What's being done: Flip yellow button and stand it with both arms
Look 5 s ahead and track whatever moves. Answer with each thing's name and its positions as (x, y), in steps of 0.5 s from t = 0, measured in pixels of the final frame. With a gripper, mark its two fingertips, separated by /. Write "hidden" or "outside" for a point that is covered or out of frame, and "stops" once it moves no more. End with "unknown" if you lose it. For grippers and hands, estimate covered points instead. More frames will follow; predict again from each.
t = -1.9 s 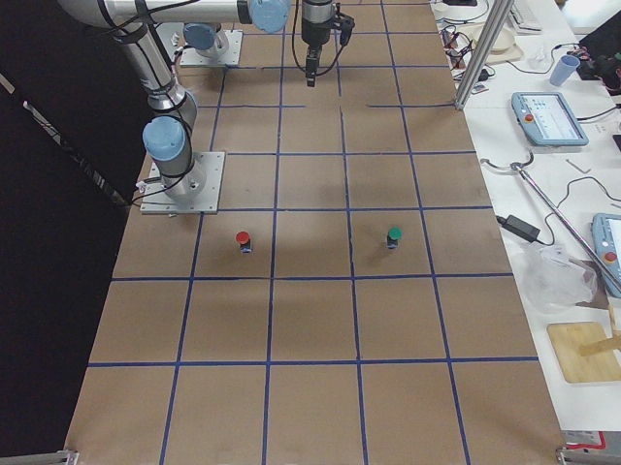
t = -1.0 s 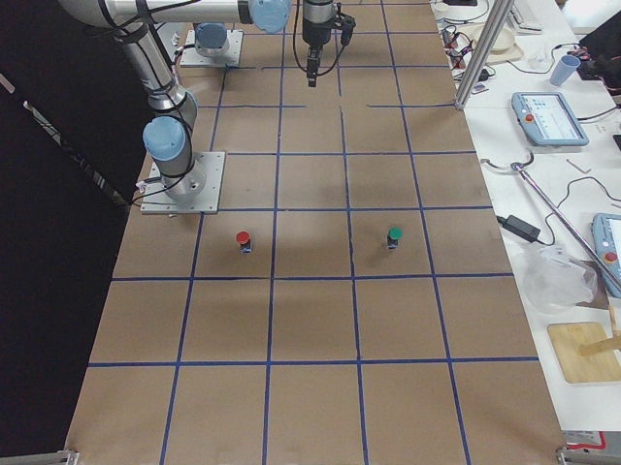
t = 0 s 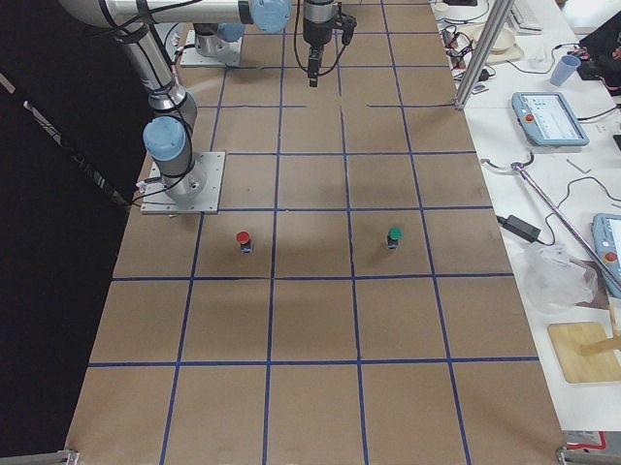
robot's left gripper: outside (313, 1)/(312, 9) (312, 1)/(311, 9) outside/(312, 7) (315, 1)/(312, 7) (315, 2)/(313, 6) outside/(316, 2) (319, 4)/(318, 5) (319, 11)/(317, 9) outside outside
robot's right gripper: (317, 68)/(313, 86) (318, 68)/(313, 86) (317, 68)/(313, 86) (317, 68)/(312, 87) (317, 69)/(312, 88) (317, 69)/(312, 88) (317, 69)/(312, 88) (318, 72)/(312, 90) (317, 62)/(305, 81) (319, 35)/(299, 53) (329, 18)/(303, 32)

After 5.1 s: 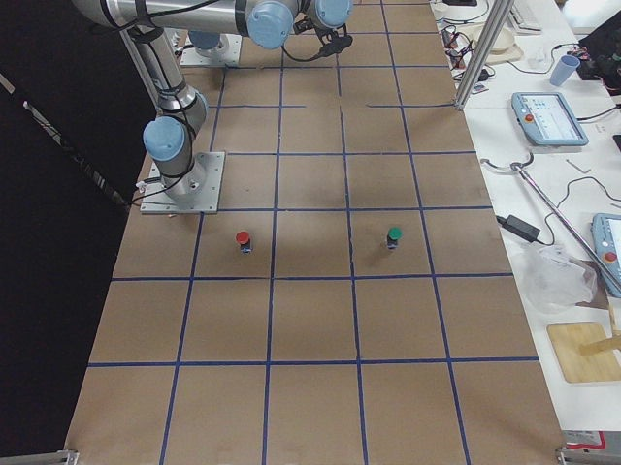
robot's right gripper: (331, 14)/(304, 27) (334, 2)/(305, 12) (329, 1)/(301, 8) outside/(306, 4) outside/(307, 2) outside outside outside outside outside (337, 15)/(325, 21)

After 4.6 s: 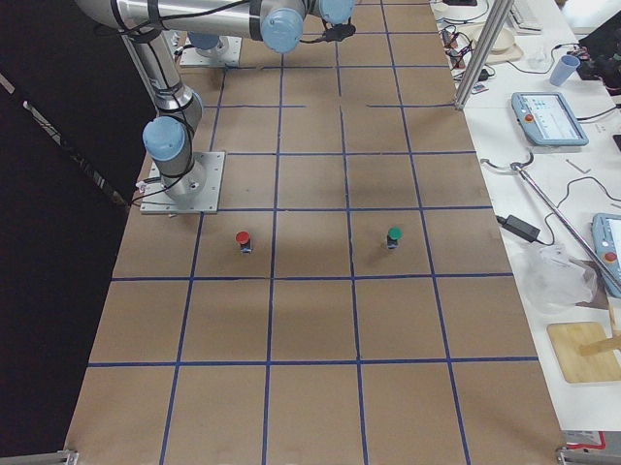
yellow push button: hidden hidden (320, 68) (324, 122) (326, 160) (328, 197) (333, 225) (334, 228) (333, 229) stops
robot's right gripper: outside (336, 19)/(324, 25) (325, 65)/(317, 74) (332, 110)/(330, 121) (334, 154)/(336, 165) (327, 186)/(331, 198) (331, 219)/(334, 231) (331, 221)/(335, 233) (332, 220)/(335, 232) (330, 221)/(334, 233) (328, 224)/(331, 236)

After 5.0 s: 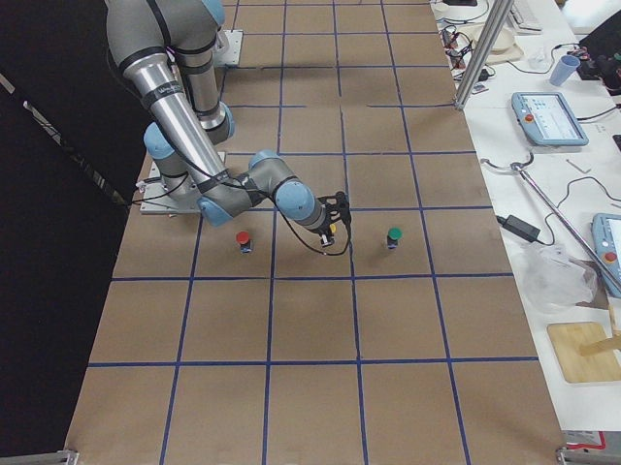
robot's right gripper: (328, 224)/(331, 236) (327, 224)/(330, 236) (327, 224)/(330, 236) (326, 224)/(329, 238) (322, 225)/(327, 243) (321, 216)/(325, 244) (320, 187)/(323, 214) (320, 124)/(318, 147) (315, 67)/(310, 88) (317, 61)/(313, 80) (323, 70)/(318, 88)

